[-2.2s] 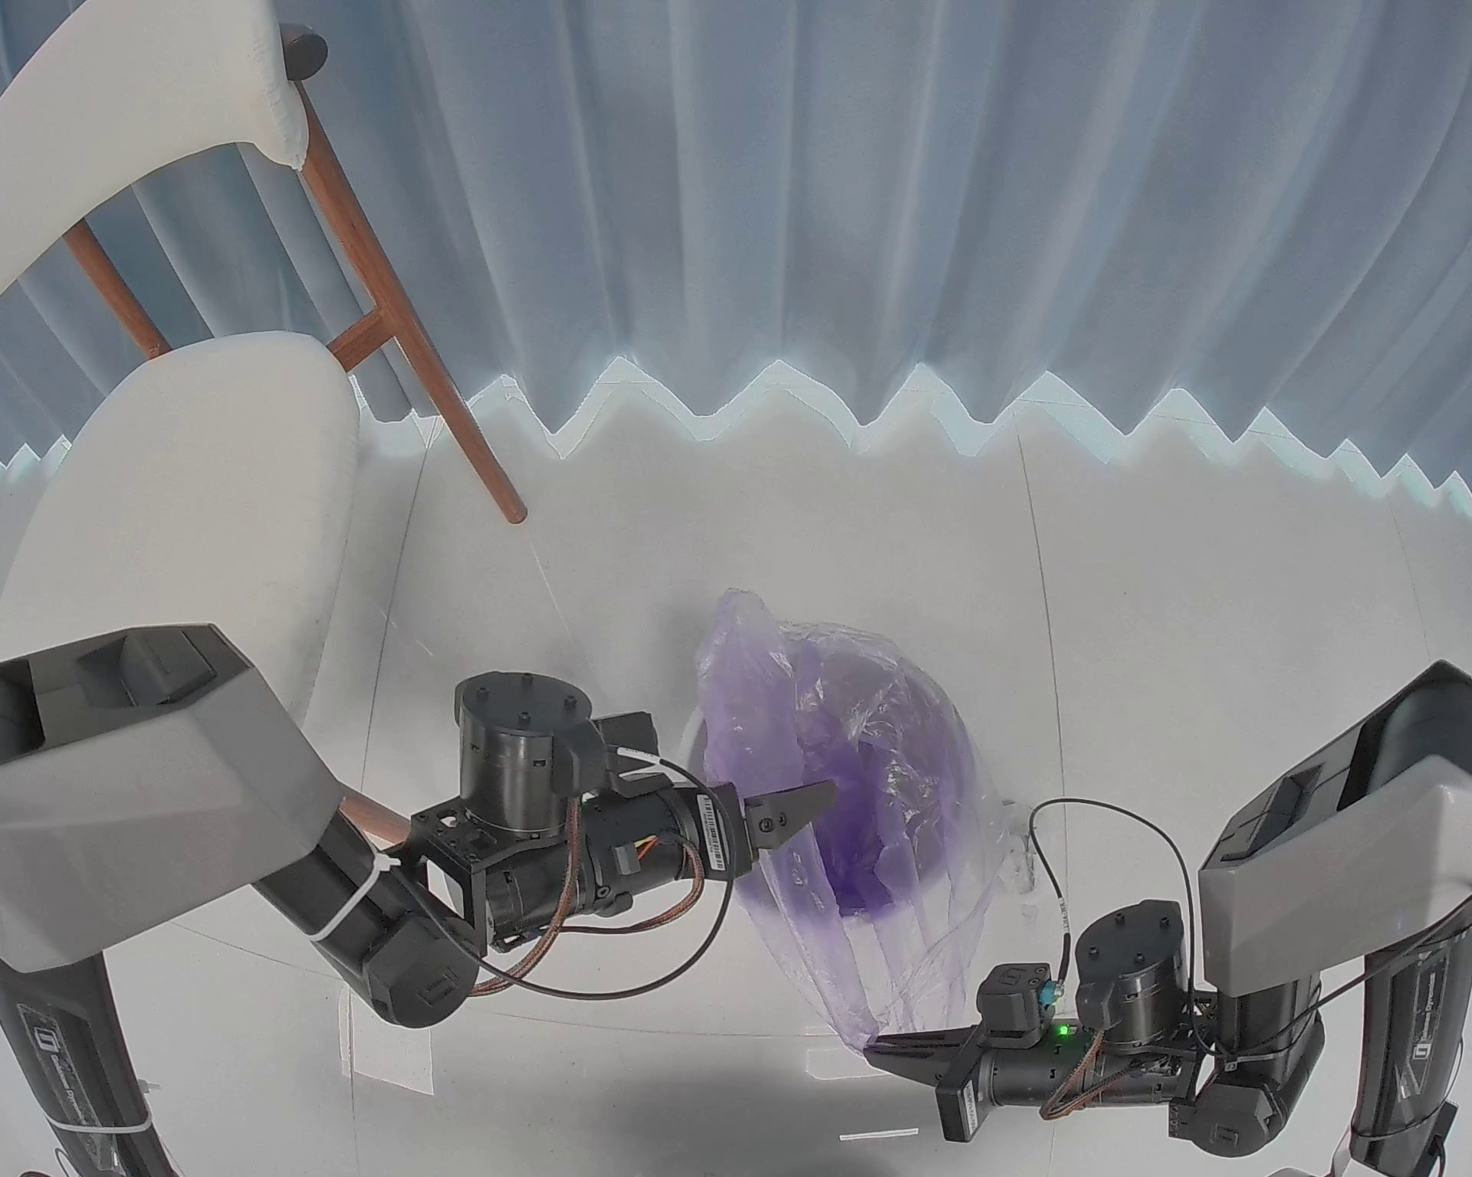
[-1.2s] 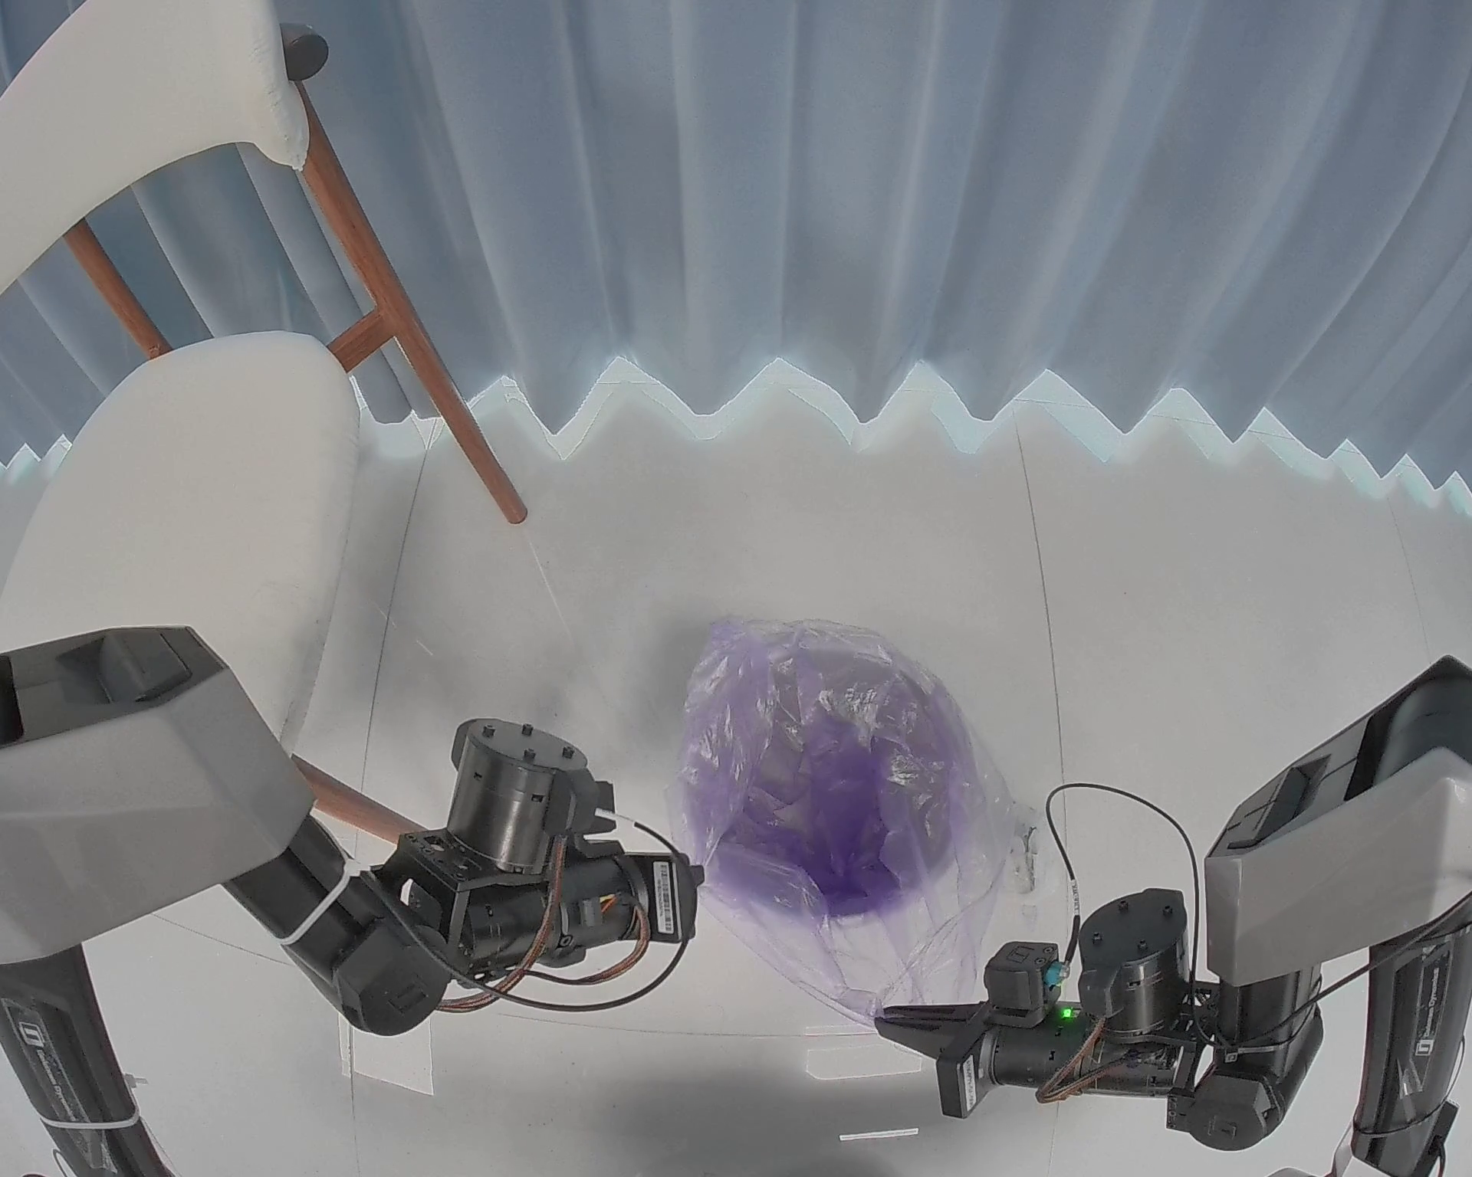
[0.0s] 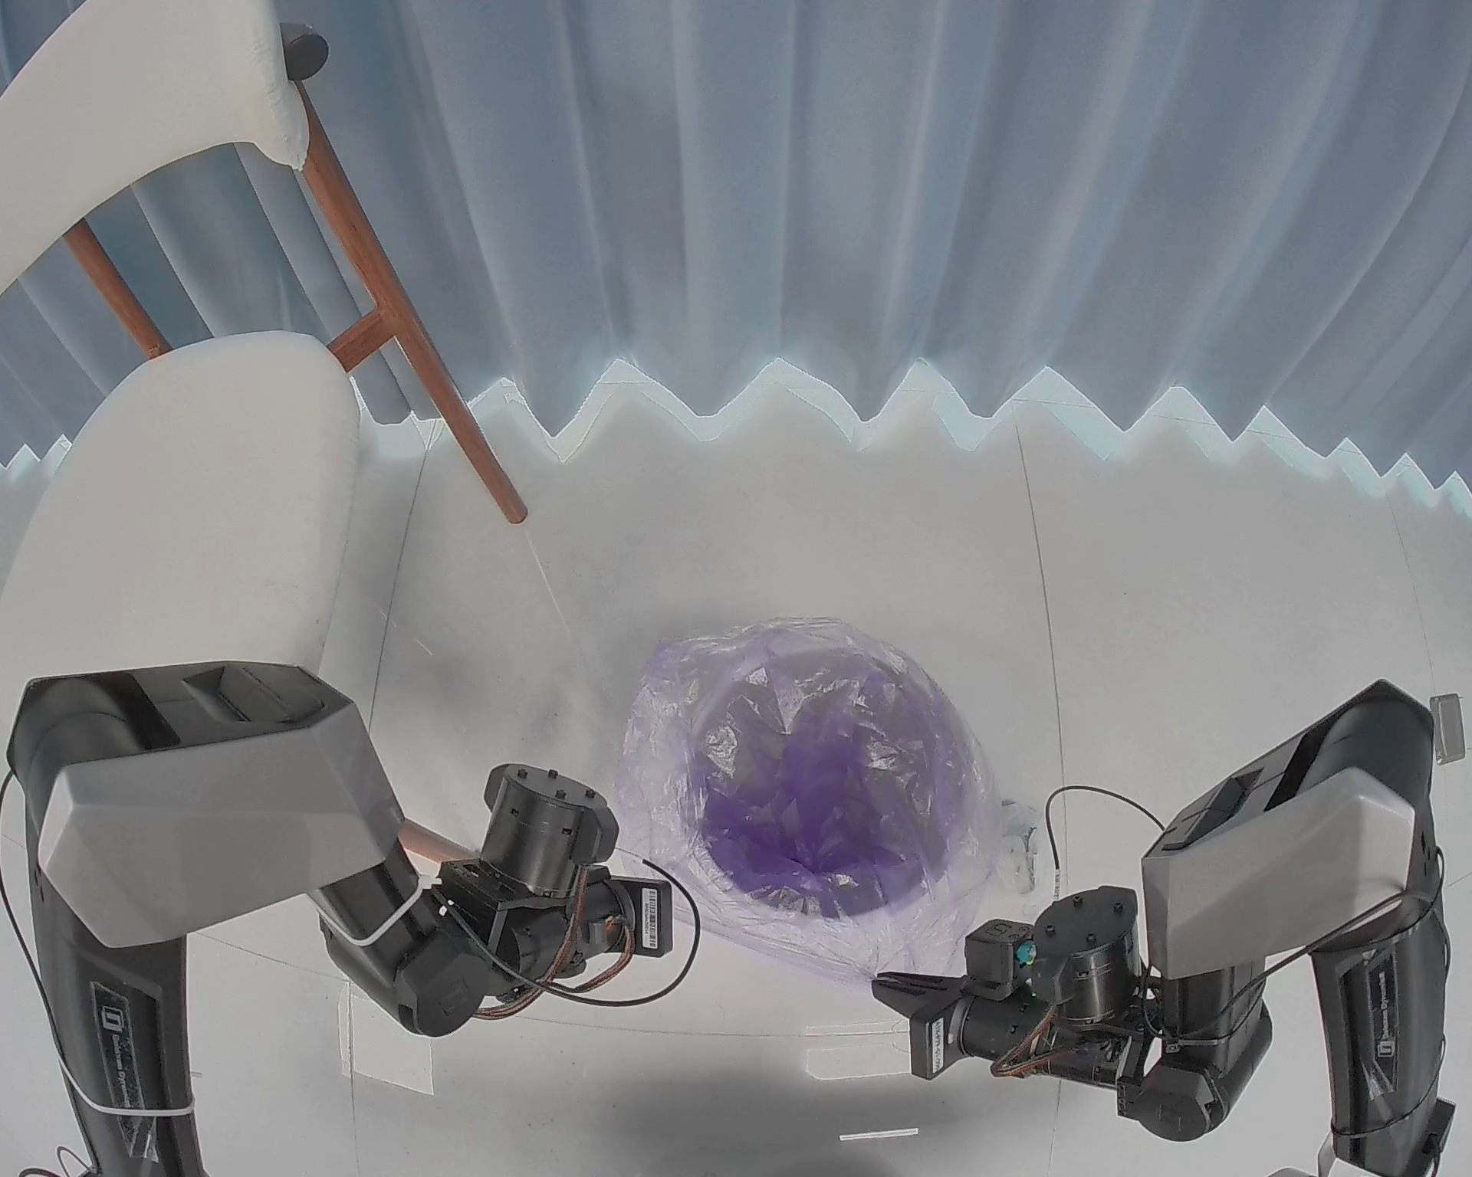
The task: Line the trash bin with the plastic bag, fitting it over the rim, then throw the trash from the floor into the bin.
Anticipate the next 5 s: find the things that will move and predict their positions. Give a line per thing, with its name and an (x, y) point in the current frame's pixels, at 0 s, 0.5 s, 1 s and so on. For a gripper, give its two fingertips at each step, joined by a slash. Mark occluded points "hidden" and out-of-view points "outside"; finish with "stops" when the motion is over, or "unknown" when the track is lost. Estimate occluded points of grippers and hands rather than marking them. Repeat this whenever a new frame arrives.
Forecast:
robot's left gripper: (644, 886)/(649, 886) (642, 896)/(655, 898) (565, 902)/(678, 922) (547, 767)/(663, 773) (581, 567)/(678, 519) (641, 454)/(709, 374) (667, 473)/(747, 404) (665, 490)/(757, 440) (663, 494)/(757, 444) (666, 508)/(759, 462) (673, 541)/(771, 508)
robot's right gripper: (883, 989)/(889, 986) (869, 1010)/(906, 989) (854, 1046)/(944, 989) (853, 878)/(944, 845) (972, 678)/(1054, 675) (961, 729)/(1041, 726) (948, 758)/(1028, 753) (988, 752)/(992, 752) (1000, 729)/(1004, 729) (1012, 720)/(1016, 720) (1002, 759)/(1006, 759)

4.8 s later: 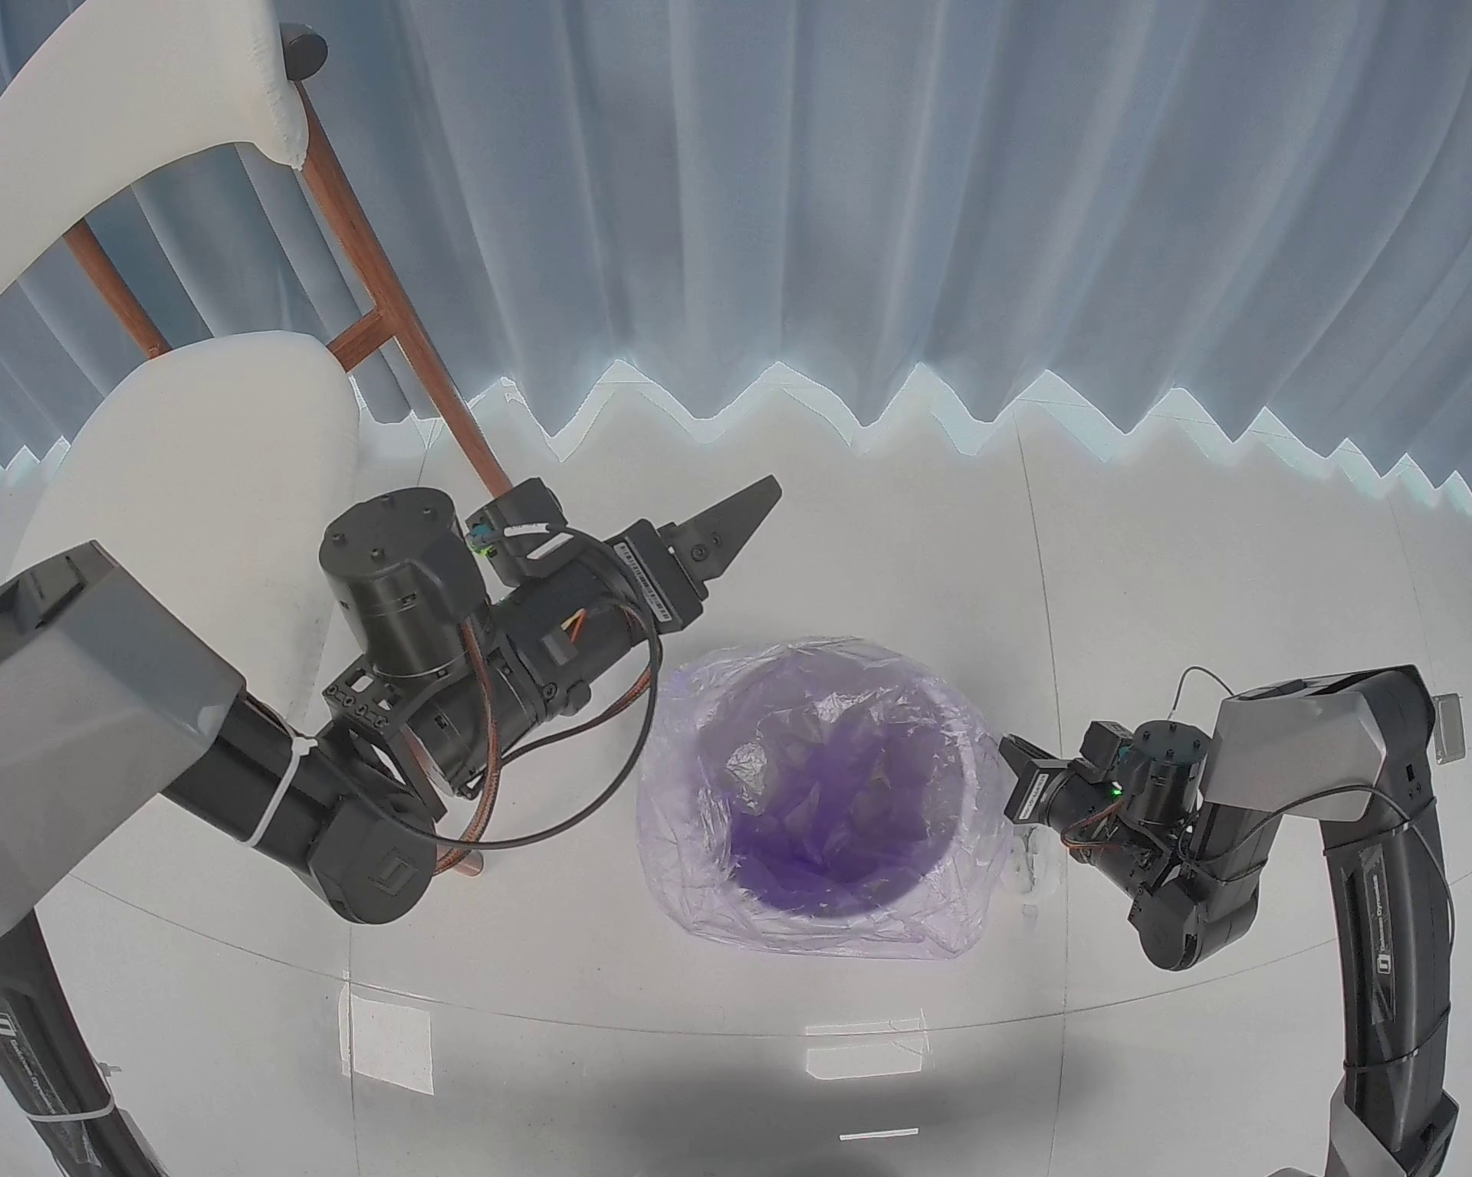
purple plastic bag: (821, 798) (817, 797) (804, 796) (791, 795) (800, 785) (810, 783) (817, 784) (817, 784) (810, 786) stops
robot's left gripper: (672, 526)/(768, 486) (663, 591)/(761, 564) (640, 646)/(734, 623) (606, 679)/(697, 662) (639, 678)/(656, 675) (635, 691)/(640, 690) (643, 746)/(647, 745) (623, 759)/(643, 756) (539, 741)/(635, 736) (629, 832)/(733, 822) (674, 870)/(774, 858)
robot's right gripper: (1006, 748)/(1010, 748) (999, 772)/(1004, 772) (958, 779)/(1035, 776) (951, 776)/(1030, 772) (957, 766)/(1035, 763) (1000, 713)/(1073, 718) (1005, 711)/(1077, 716) (1002, 719)/(1075, 724) stops

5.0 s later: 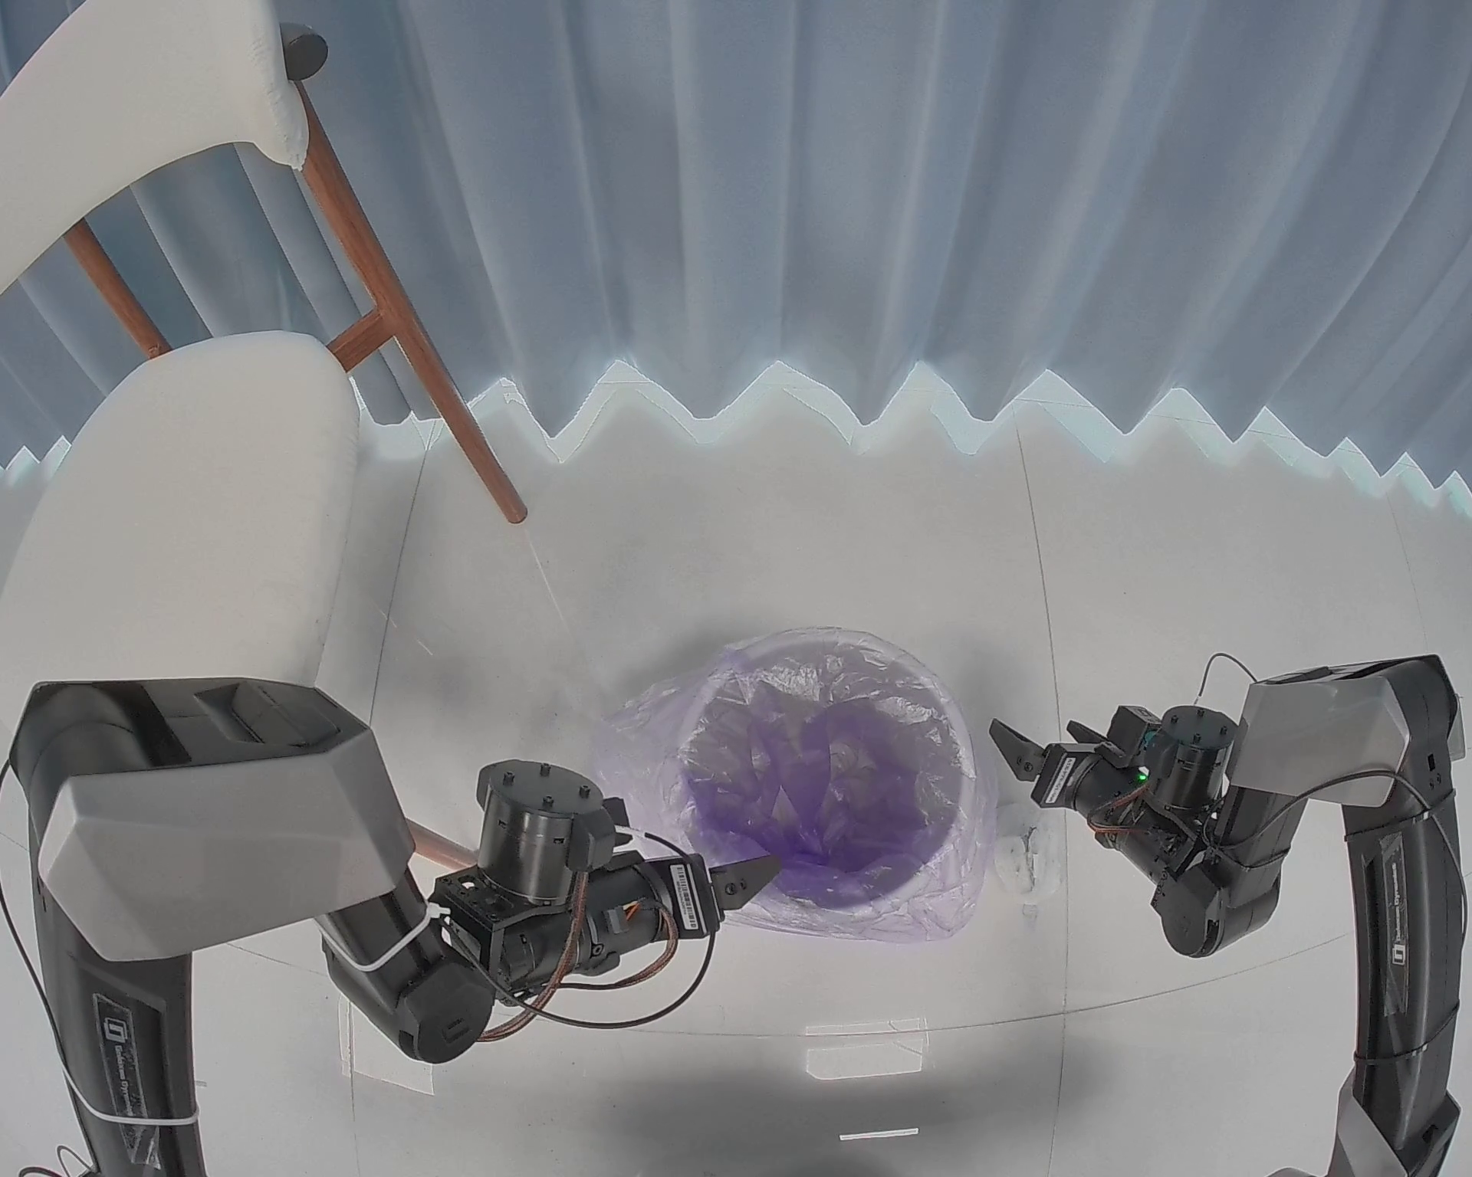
robot's left gripper: (674, 870)/(774, 858) (679, 882)/(780, 872) (673, 913)/(777, 908) (681, 892)/(780, 879) (716, 911)/(721, 911) (707, 943)/(712, 943) (704, 946)/(710, 946) (662, 952)/(756, 952) (659, 913)/(778, 925) (572, 577)/(716, 543) (358, 214)/(416, 68)
robot's right gripper: (997, 729)/(1070, 732) (992, 735)/(1066, 737) (990, 739)/(1064, 741) (990, 744)/(1064, 745) (989, 745)/(1064, 746) (987, 753)/(1062, 753) (981, 762)/(1056, 761) (980, 766)/(1055, 764) (986, 760)/(1059, 762) (1033, 737)/(1105, 747) (1064, 715)/(1142, 717)

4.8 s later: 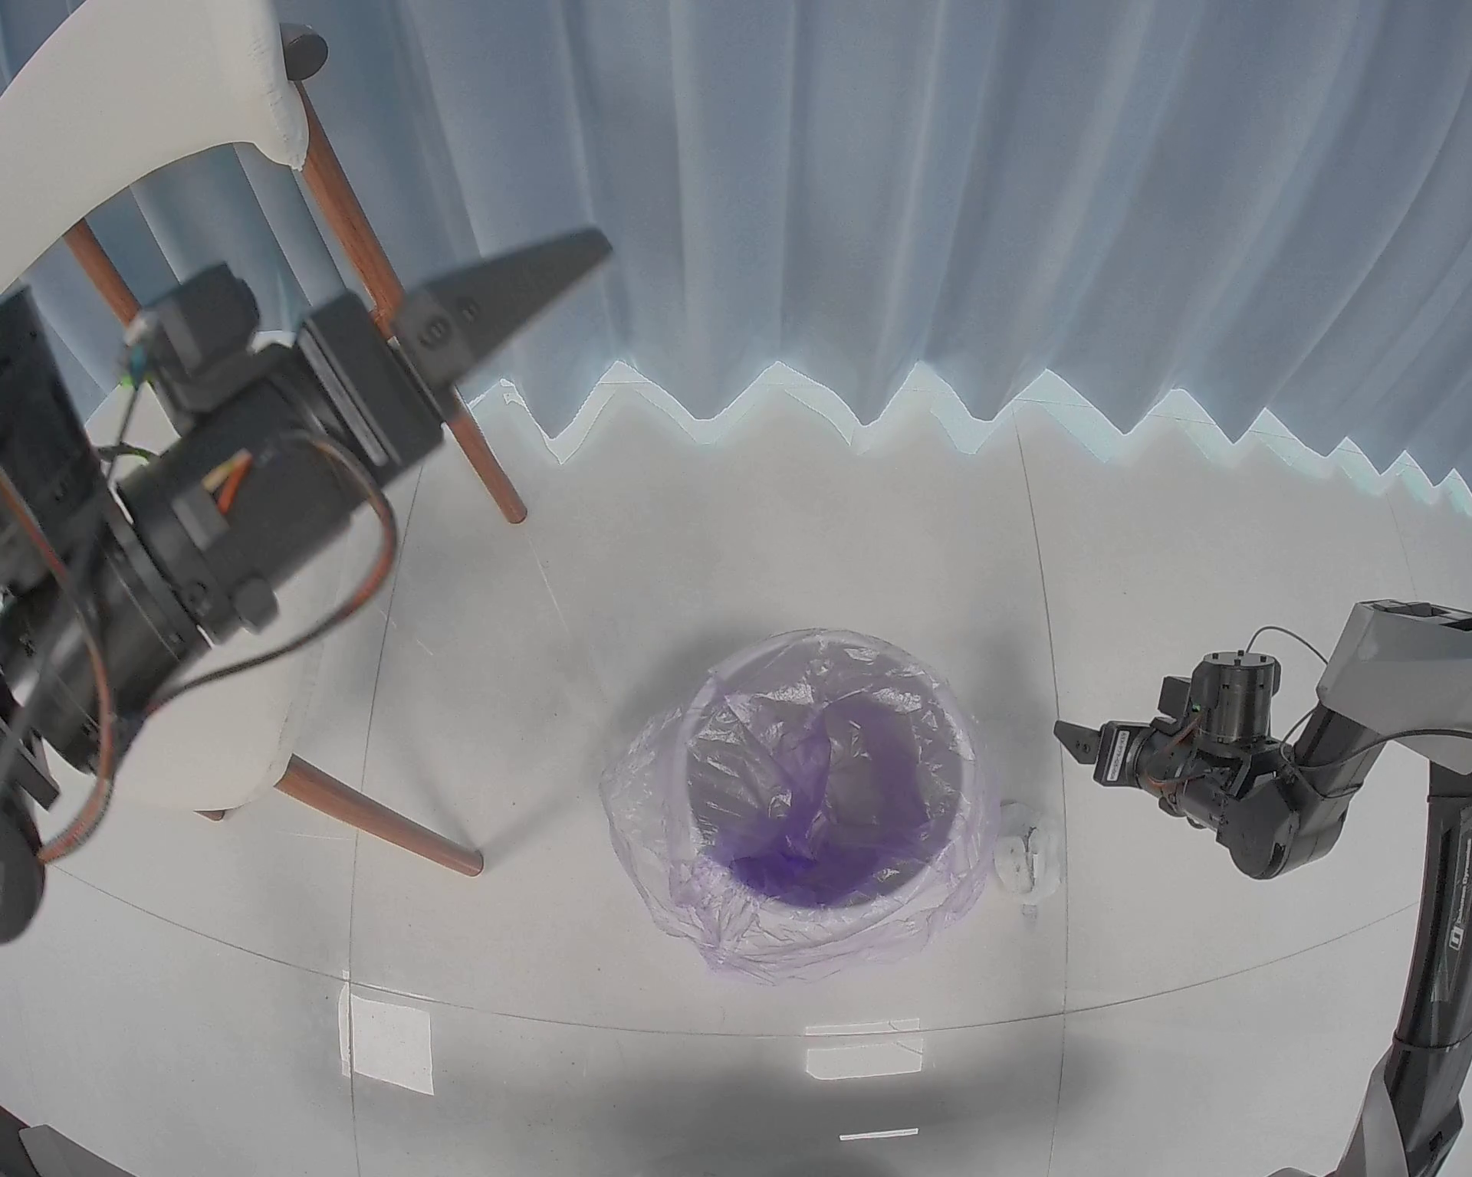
purple plastic bag: (803, 805) (803, 805) (803, 805) (801, 750) (800, 713) (798, 701) stops
crumpled white tissue: (1023, 853) (1023, 853) (1023, 853) (1021, 811) (1019, 783) (1019, 774) (1020, 770) (1034, 748) (1100, 646) (1127, 561) (997, 568)
robot's left gripper: (472, 341)/(589, 235) (265, 207)/(285, 78) (237, 241)/(236, 113) (241, 232)/(238, 97) (238, 237)/(232, 104) (253, 246)/(246, 113) (260, 252)/(255, 124) (263, 252)/(258, 124) (284, 265)/(280, 142) (306, 268)/(301, 152) (326, 274)/(313, 161)
robot's right gripper: (1060, 731)/(1138, 736) (1057, 747)/(1134, 748) (1059, 775)/(1133, 776) (1062, 749)/(1136, 752) (1036, 740)/(1111, 741) (1007, 728)/(1081, 721) (982, 765)/(1057, 749) (1024, 755)/(1030, 754) (1086, 694)/(1093, 694) (1143, 551)/(1149, 552) (1006, 583)/(1014, 582)

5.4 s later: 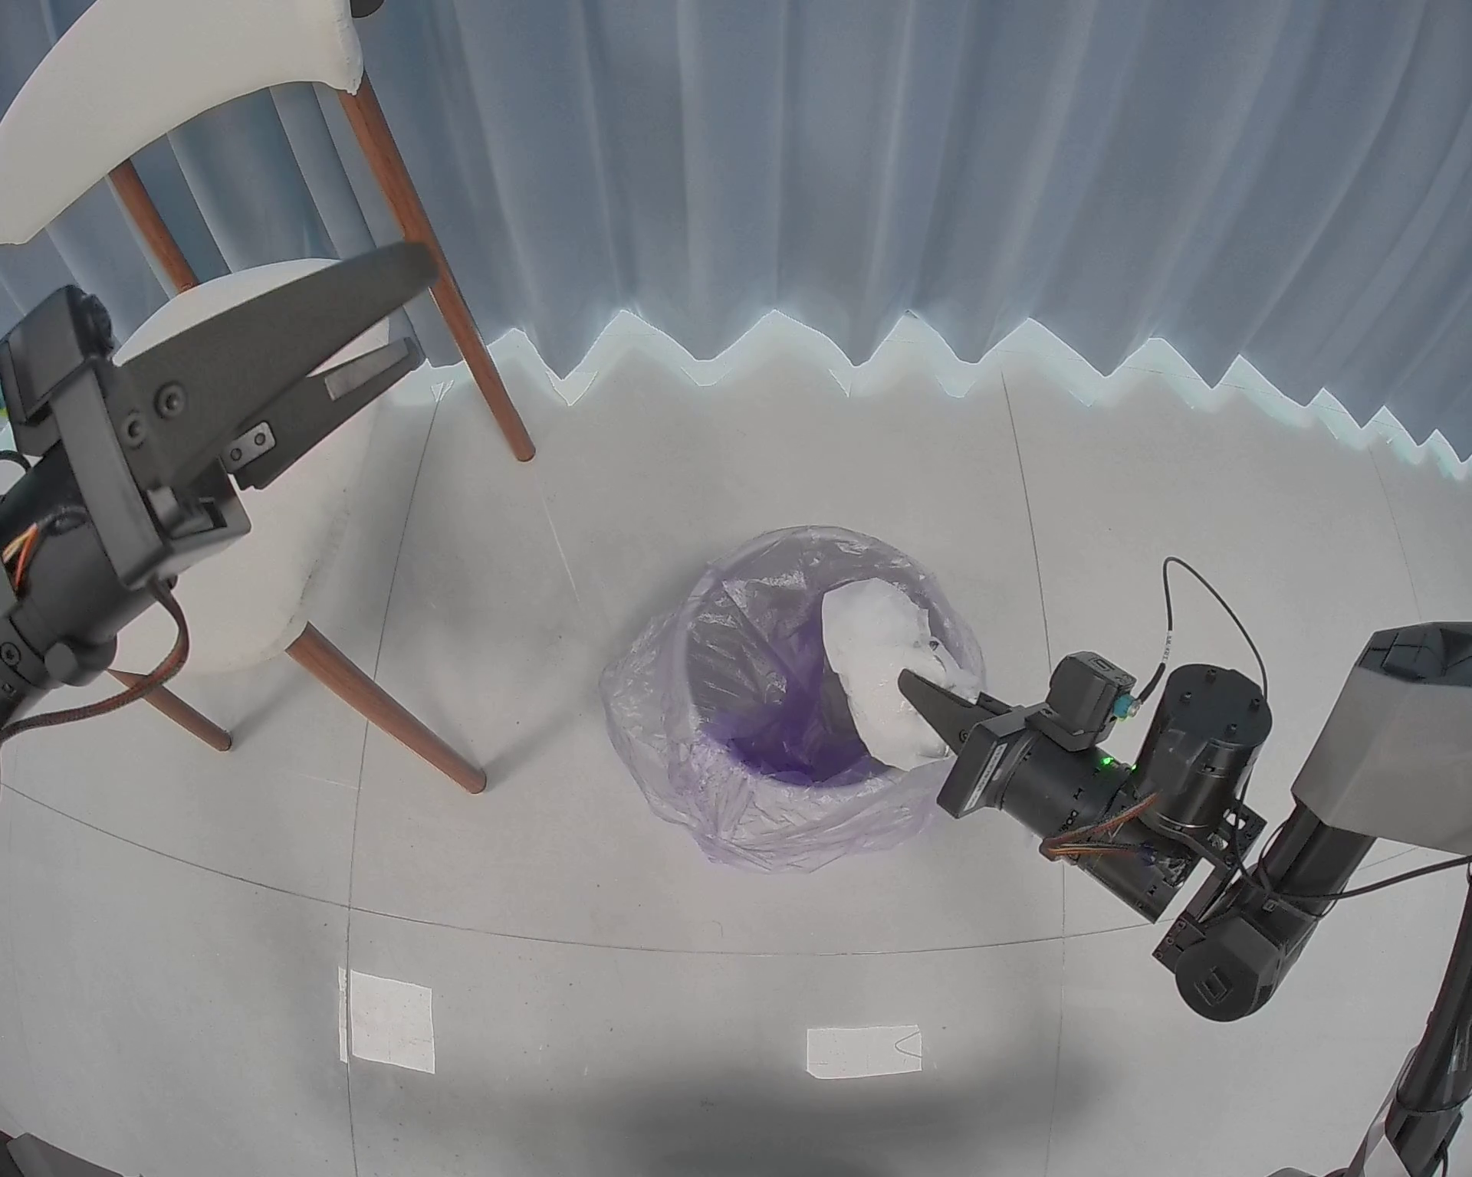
crumpled white tissue: (890, 671) (865, 660) (842, 627) (838, 629) (839, 672) (821, 693) (803, 713) stops
robot's left gripper: (404, 343)/(412, 260) (450, 379)/(488, 325) (477, 396)/(544, 367) (475, 392)/(542, 362) (475, 394)/(542, 365) (478, 399)/(547, 371) (467, 391)/(538, 359) (313, 428)/(422, 401) outside (17, 921)/(109, 999) (62, 981)/(170, 1040)
robot's right gripper: (907, 684)/(915, 682) (879, 667)/(887, 668) (846, 634)/(854, 634) (853, 642)/(860, 642) (856, 677)/(863, 677) (815, 656)/(899, 659) (900, 560)/(987, 572) (1242, 521)/(1308, 537) (1378, 667)/(1438, 656) (1391, 933)/(1458, 872) (1387, 983)/(1461, 936)

